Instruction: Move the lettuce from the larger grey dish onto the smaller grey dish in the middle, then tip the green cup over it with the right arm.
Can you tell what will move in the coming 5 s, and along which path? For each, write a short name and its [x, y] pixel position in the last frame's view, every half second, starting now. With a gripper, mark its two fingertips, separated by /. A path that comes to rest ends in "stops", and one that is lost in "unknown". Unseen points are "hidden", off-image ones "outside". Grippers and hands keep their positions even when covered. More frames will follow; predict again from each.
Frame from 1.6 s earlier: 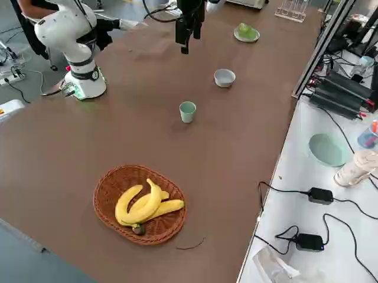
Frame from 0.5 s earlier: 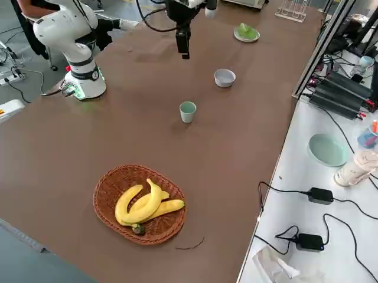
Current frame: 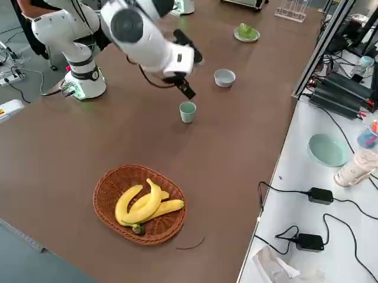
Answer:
green lettuce leaf: [247, 32] [247, 32] [247, 32] [247, 32] [247, 32] [248, 28] [250, 20] [246, 22] [233, 41] [227, 56] [226, 65]
robot's left gripper: [256, 12]/[257, 7] [249, 23]/[248, 18] [249, 29]/[245, 22] [251, 31]/[247, 25] [249, 32]/[247, 29] [250, 27]/[249, 27] [259, 11]/[258, 10] [249, 17]/[248, 16] [236, 35]/[236, 35] [229, 52]/[229, 52] [231, 64]/[231, 63]
robot's right gripper: [191, 95]/[177, 78] [193, 112]/[176, 100] [189, 124]/[174, 113] [191, 126]/[175, 117] [192, 128]/[177, 120] [192, 127]/[178, 119] [195, 124]/[180, 116] [197, 121]/[183, 113] [199, 120]/[184, 112] [198, 120]/[184, 112] [199, 116]/[187, 110]

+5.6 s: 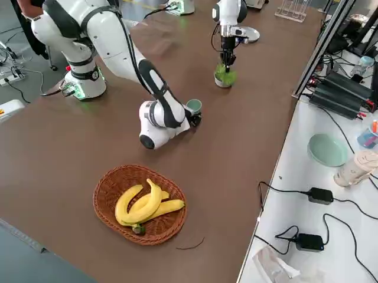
green cup: [194, 109] [203, 102] [212, 96] [217, 90] [222, 84] [226, 78] [222, 76] [215, 75] [215, 71] [216, 70] [217, 68]
robot's left gripper: [228, 71]/[227, 71] [232, 71]/[230, 70] [243, 65]/[234, 64] [257, 44]/[246, 43] [254, 23]/[246, 21] [267, 1]/outside outside outside outside outside outside
robot's right gripper: [200, 114]/[190, 108] [206, 109]/[196, 103] [217, 102]/[207, 95] [225, 95]/[216, 87] [229, 90]/[221, 82] [231, 84]/[224, 75] [221, 79]/[214, 70] [216, 79]/[209, 71] [216, 78]/[211, 69] [222, 72]/[217, 62] [221, 71]/[218, 60]

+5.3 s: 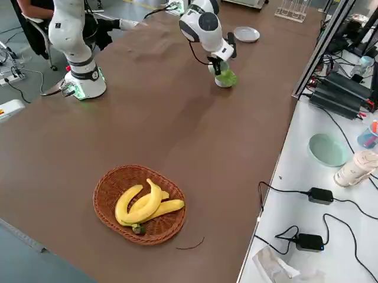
robot's right gripper: [218, 73]/[216, 62] [216, 74]/[215, 63] [216, 73]/[217, 62] [216, 71]/[218, 60] [215, 71]/[218, 60] [216, 71]/[219, 60] [215, 69]/[220, 59] [214, 67]/[220, 58] [215, 67]/[221, 57] stops

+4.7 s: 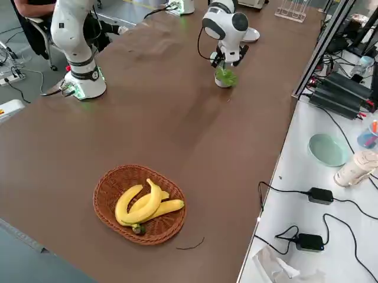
green cup: [220, 60] [223, 62] [221, 67] [213, 80] [205, 92] [201, 93] [197, 91] [192, 100] [187, 108] [184, 115] [183, 116]
robot's right gripper: [215, 65]/[221, 56] [216, 64]/[223, 55] [224, 74]/[224, 62] [217, 97]/[210, 86] [209, 101]/[200, 93] [206, 98]/[196, 92] [203, 96]/[192, 92] [193, 110]/[182, 106] [191, 116]/[180, 112] [190, 120]/[179, 115] [190, 123]/[175, 116]

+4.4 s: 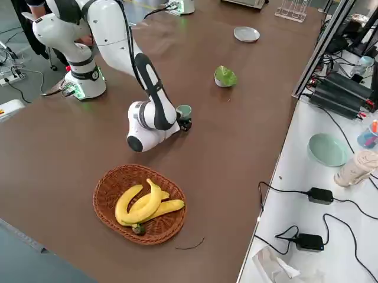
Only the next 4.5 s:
robot's right gripper: [190, 120]/[179, 115] [191, 122]/[176, 116] [185, 127]/[171, 120] [190, 128]/[174, 121] [209, 118]/[193, 108] [225, 112]/[215, 96] [213, 110]/[218, 91] [206, 76]/[216, 61] [192, 60]/[207, 46] [189, 60]/[204, 46]

